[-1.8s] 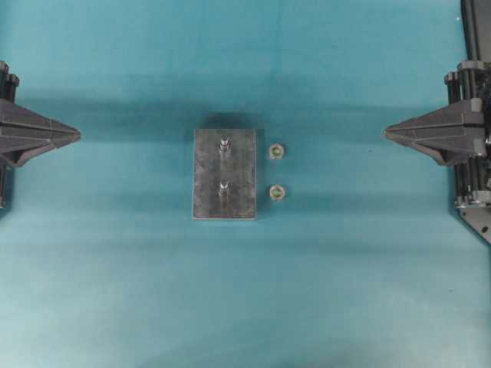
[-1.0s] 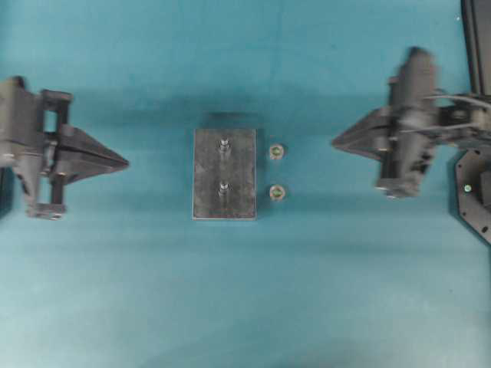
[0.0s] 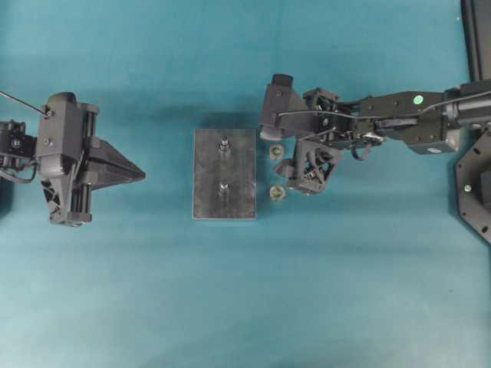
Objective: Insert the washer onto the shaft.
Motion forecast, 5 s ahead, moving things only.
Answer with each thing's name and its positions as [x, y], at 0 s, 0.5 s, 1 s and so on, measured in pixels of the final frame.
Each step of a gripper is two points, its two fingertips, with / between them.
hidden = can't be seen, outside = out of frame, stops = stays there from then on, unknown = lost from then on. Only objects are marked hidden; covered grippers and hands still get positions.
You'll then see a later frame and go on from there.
metal washer: [276, 151] [276, 151] [276, 151] [271, 149] [247, 140] [225, 139] [225, 139] [224, 140] [224, 144] stops
robot's right gripper: [277, 175]/[285, 135] [273, 169]/[280, 134] [278, 163]/[283, 140] [277, 159]/[280, 144] [249, 151]/[252, 135] [228, 149]/[231, 132] [228, 148]/[231, 132] [229, 149]/[232, 133] [221, 161]/[229, 120] [224, 175]/[228, 138] [257, 174]/[263, 138]

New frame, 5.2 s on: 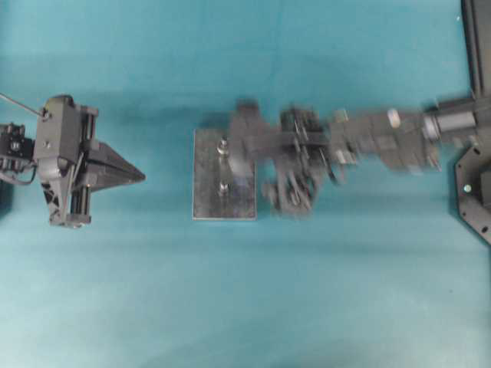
metal washer: [277, 192] [277, 192] [277, 193] [272, 193] [252, 186] [228, 184] [224, 184] [224, 185] [224, 189] hidden [224, 190]
robot's right gripper: [267, 198]/[270, 161] [269, 212]/[272, 176] [277, 216]/[281, 181] [278, 206]/[280, 190] [266, 198]/[268, 181] [226, 194]/[228, 176] [228, 195]/[229, 178] [226, 195]/[227, 177] [224, 207]/[227, 176] [224, 195]/[228, 166] [225, 215]/[227, 186]

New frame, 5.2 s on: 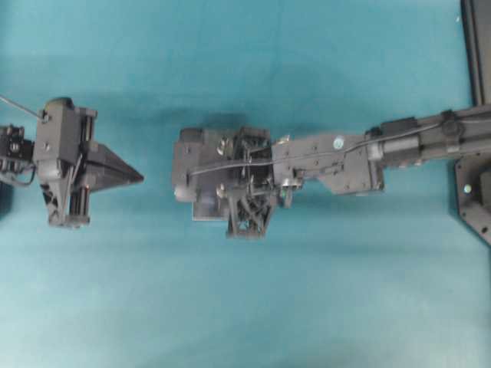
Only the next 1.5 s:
robot's right gripper: [225, 208]/[228, 179] [249, 190]/[253, 159] [282, 186]/[288, 157] [326, 184]/[327, 156]

